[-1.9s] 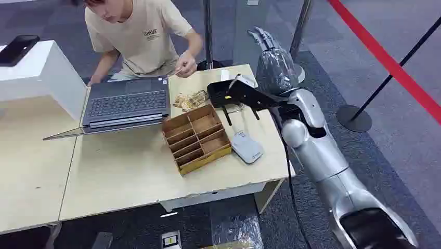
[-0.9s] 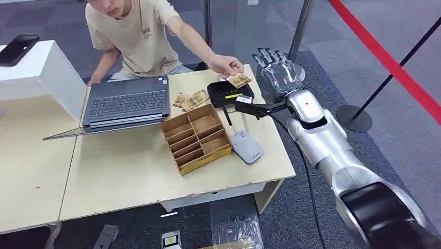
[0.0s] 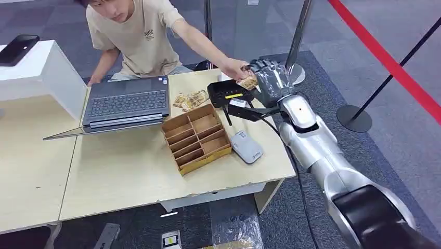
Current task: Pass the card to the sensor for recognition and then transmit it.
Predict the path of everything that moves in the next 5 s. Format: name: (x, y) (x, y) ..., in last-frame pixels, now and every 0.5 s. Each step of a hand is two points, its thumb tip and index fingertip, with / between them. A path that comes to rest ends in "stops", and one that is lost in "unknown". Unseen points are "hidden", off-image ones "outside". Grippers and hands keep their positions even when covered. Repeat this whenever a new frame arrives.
yellow picture card: (248, 82) (247, 83) (243, 100) (239, 116) (237, 130) (241, 134) (243, 145) (243, 148) (243, 142) (255, 102) (252, 10)
pile of yellow picture cards: (190, 101) (190, 101) (190, 101) (190, 101) (190, 101) (190, 101) (186, 102) (183, 103) stops
five-fingered robot hand: (252, 89)/(244, 68) (251, 87)/(250, 80) (245, 106)/(244, 99) (240, 124)/(239, 118) (236, 139)/(235, 133) (238, 142)/(239, 136) (240, 151)/(241, 145) (240, 155)/(243, 151) (240, 150)/(243, 144) (249, 113)/(254, 107) (249, 26)/(251, 17)
human hand on the right: (243, 78)/(249, 75) (242, 82)/(245, 85) (225, 84)/(228, 90) (209, 86)/(210, 94) (191, 87)/(192, 96) (173, 84)/(178, 91) (177, 93)/(184, 98) (178, 92)/(183, 100) (178, 91)/(185, 98) stops

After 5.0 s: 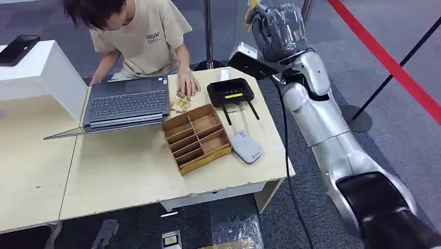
yellow picture card: (252, 10) (247, 6) (230, 20) (228, 25) (228, 28) (230, 32) (231, 39) (234, 44) (236, 49) (236, 51) (234, 53)
wooden organizer box: (196, 139) (196, 139) (196, 139) (197, 139) (199, 140) (205, 143) stops
five-fingered robot hand: (249, 26)/(251, 17) (244, 25)/(245, 17) (228, 37)/(230, 30) (226, 42)/(228, 34) (227, 44)/(229, 37) (228, 47)/(230, 41) (229, 54)/(232, 48) (233, 59)/(235, 53) (235, 62)/(237, 57) (236, 64)/(238, 59) (233, 66)/(235, 60)
human hand on the right: (180, 92)/(183, 96) (178, 92)/(182, 96) (180, 82)/(182, 89) (182, 94)/(186, 101) (190, 104)/(198, 116) (196, 107)/(204, 117) (192, 100)/(196, 110) (192, 93)/(197, 102) (184, 96)/(187, 105) (186, 95)/(189, 105) (208, 74)/(212, 79)

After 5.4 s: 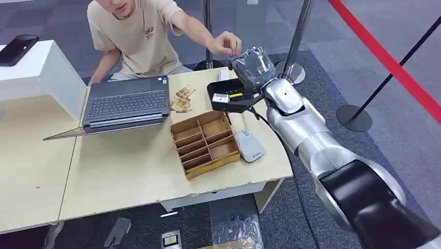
yellow picture card: (231, 55) (214, 64) (197, 72) (186, 83) (186, 82) (199, 86) (220, 128) (221, 139) stops
five-fingered robot hand: (230, 67)/(233, 61) (237, 72)/(238, 50) (243, 78)/(244, 38) (249, 87)/(253, 44) (259, 102)/(267, 67) (271, 111)/(275, 72) (272, 113)/(282, 73) (263, 126)/(276, 88) (257, 137)/(272, 100) (249, 142)/(267, 104) (236, 157)/(251, 116)
human hand on the right: (229, 52)/(234, 54) (212, 61)/(217, 63) (196, 70)/(199, 73) (185, 80)/(188, 84) (188, 75)/(190, 80) (200, 74)/(204, 81) (216, 113)/(223, 126) (214, 114)/(220, 127) (157, 50)/(158, 52) (119, 7)/(112, 2) (116, 4)/(106, 1)

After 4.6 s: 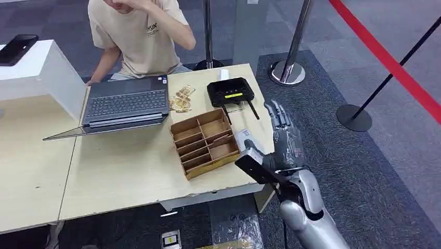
five-fingered robot hand: (247, 142)/(265, 104) (233, 161)/(247, 119) (238, 155)/(253, 116) (238, 145)/(244, 109) (226, 145)/(216, 111) (222, 150)/(205, 121) (222, 154)/(204, 126) (223, 156)/(205, 130) (225, 147)/(209, 120) (228, 140)/(225, 133) (229, 141)/(226, 133)
human hand on the right: (118, 6)/(110, 1) (115, 4)/(105, 1) (130, 5)/(122, 0) (166, 69)/(168, 75) (177, 97)/(181, 104) stops

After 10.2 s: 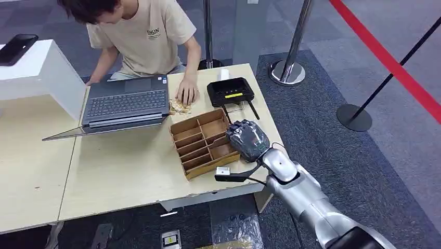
human hand on the right: (176, 97)/(180, 102) (175, 95)/(179, 102) (174, 92)/(178, 102) (170, 100)/(171, 112) (171, 105)/(181, 114) (178, 102)/(185, 109) (176, 102)/(184, 107) (177, 97)/(183, 105) (178, 98)/(185, 105) (180, 98)/(187, 104) (181, 94)/(185, 100)

